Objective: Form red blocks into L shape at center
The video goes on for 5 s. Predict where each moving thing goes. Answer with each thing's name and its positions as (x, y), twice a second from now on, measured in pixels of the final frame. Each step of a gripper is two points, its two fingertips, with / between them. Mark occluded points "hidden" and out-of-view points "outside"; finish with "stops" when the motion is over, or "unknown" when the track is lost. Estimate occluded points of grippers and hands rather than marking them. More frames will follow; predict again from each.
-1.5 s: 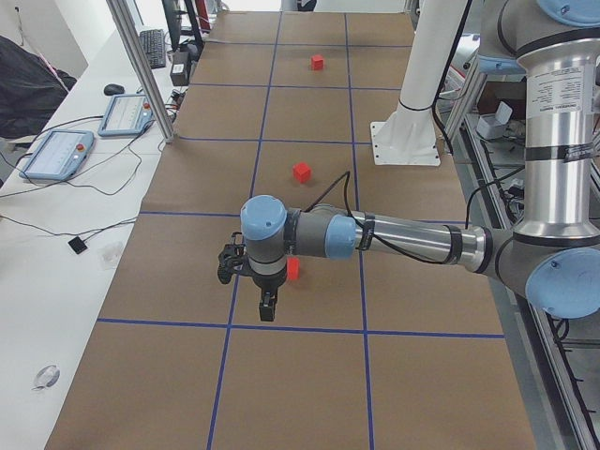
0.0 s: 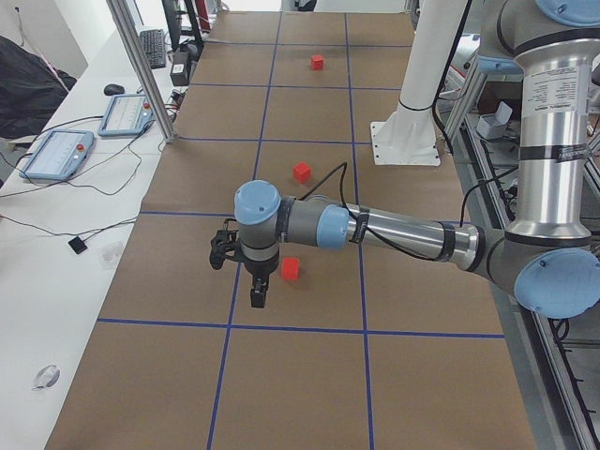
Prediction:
red cube: (302, 172) (302, 172) (302, 172) (302, 172) (302, 172) (302, 172) (302, 172) (302, 172) (301, 167) (297, 153) (284, 141)
robot's left gripper: (260, 303)/(266, 271) (233, 251)/(243, 223) (248, 205)/(250, 181) (278, 180)/(271, 161) (294, 171)/(284, 155) (304, 175)/(294, 160) (304, 174)/(294, 160) (303, 179)/(293, 166) (301, 176)/(294, 168) (294, 155)/(290, 146) (278, 138)/(278, 130)

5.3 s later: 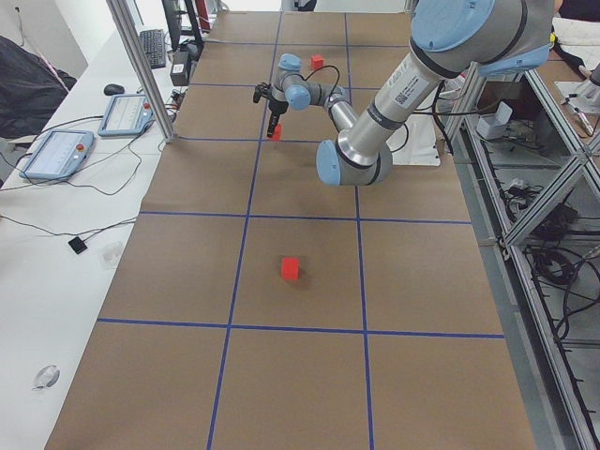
robot's left gripper: (270, 137)/(272, 130) (266, 139)/(269, 132) (266, 139)/(269, 132) (268, 140)/(270, 133) (269, 141)/(271, 134) (268, 141)/(271, 128) (257, 131)/(260, 117) (245, 122)/(247, 107) (239, 131)/(242, 115) (239, 136)/(242, 120) (240, 139)/(243, 123)
robot's right gripper: (297, 8)/(297, 1) (297, 8)/(297, 1) (297, 8)/(297, 1) (297, 7)/(297, 1) (297, 7)/(297, 0) (297, 7)/(297, 0) (289, 5)/outside (287, 15)/(285, 10) (298, 36)/(293, 28) (308, 51)/(304, 43) (317, 56)/(312, 48)

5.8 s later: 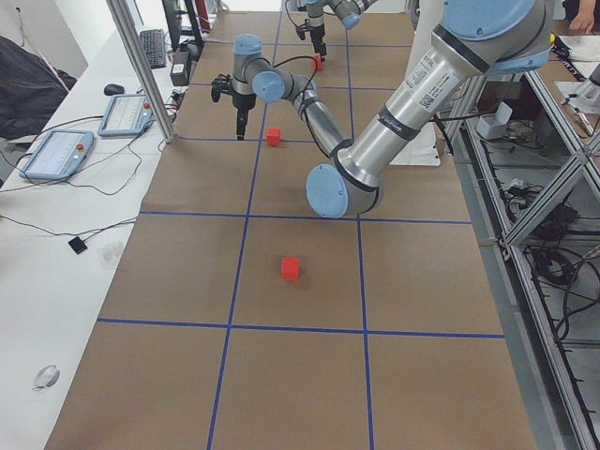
red cube: (317, 62) (317, 62) (317, 62) (317, 62) (316, 61) (316, 60) (310, 64) (298, 70) (287, 78) (291, 99) (295, 119)
robot's left gripper: (240, 140)/(243, 124) (241, 141)/(243, 124) (241, 142)/(244, 125) (241, 142)/(244, 125) (241, 143)/(244, 126) (241, 145)/(244, 128) (240, 146)/(244, 129) (231, 159)/(238, 143) (227, 187)/(234, 170) (210, 207)/(218, 187) (204, 222)/(214, 201)
robot's right gripper: (323, 62)/(317, 54) (323, 64)/(318, 56) (322, 68)/(316, 60) (321, 68)/(316, 61) (323, 67)/(318, 60) (324, 66)/(320, 62) (319, 63)/(315, 58) (299, 68)/(295, 63) (295, 82)/(292, 77) (302, 111)/(300, 104) (301, 133)/(300, 126)

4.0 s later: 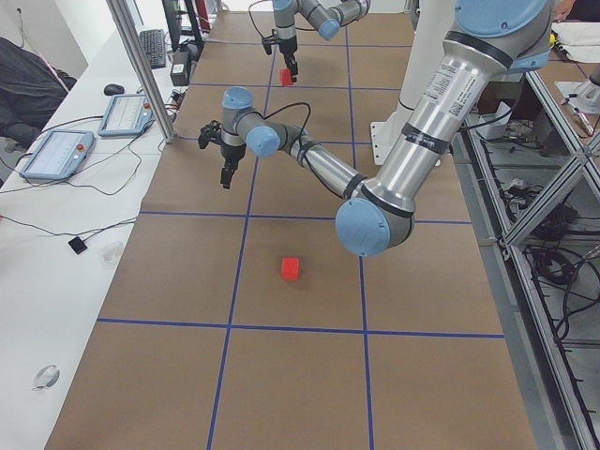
red cube: (287, 77) (291, 98) (295, 118) (293, 132) (291, 132) (289, 134) (288, 135) stops
robot's left gripper: (227, 186)/(235, 168) (211, 206)/(219, 186) (204, 222)/(214, 201) stops
robot's right gripper: (294, 81)/(291, 75) (302, 109)/(299, 103) (301, 133)/(300, 125) (299, 139)/(299, 131) (297, 139)/(297, 132) (295, 140)/(295, 133) (294, 141)/(295, 133) stops

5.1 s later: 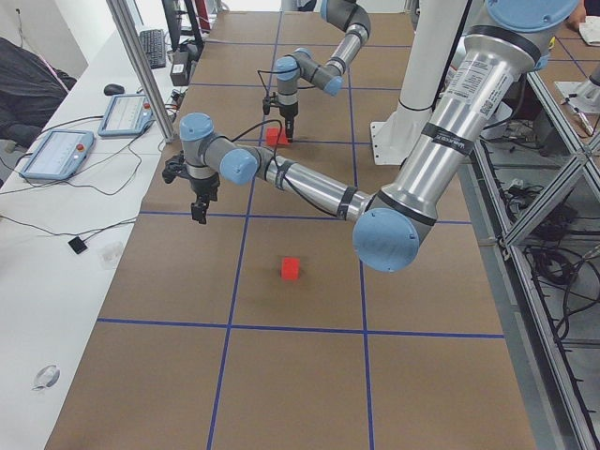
robot's left gripper: (203, 223)/(214, 202) (203, 223)/(214, 202) (203, 224)/(214, 203) (203, 224)/(214, 203) (203, 224)/(214, 203) (205, 229)/(216, 208) (222, 250)/(230, 226) (248, 263)/(251, 238) (275, 273)/(276, 249) (285, 274)/(287, 250) (289, 277)/(291, 254)
robot's right gripper: (291, 143)/(291, 135) (290, 143)/(291, 135) (289, 142)/(290, 135) (289, 143)/(289, 134) (287, 142)/(288, 132) (278, 127)/(281, 116) (264, 96)/(269, 87) (260, 82)/(262, 71) (262, 76)/(263, 65) stops

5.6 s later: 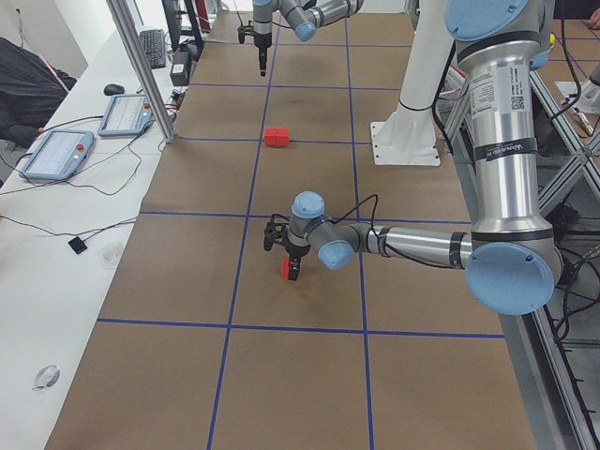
red cube: (291, 268) (291, 268) (291, 268) (291, 268) (288, 267) (284, 264) (281, 262) (263, 232) (242, 190) (245, 175) (248, 159)
robot's left gripper: (290, 278)/(292, 255) (288, 280)/(292, 257) (288, 278)/(292, 256) (288, 279)/(291, 257) (287, 279)/(291, 259) (286, 279)/(289, 261) (284, 275)/(286, 261) (258, 249)/(259, 236) (243, 200)/(238, 189) (245, 173)/(233, 167) (252, 161)/(240, 157)

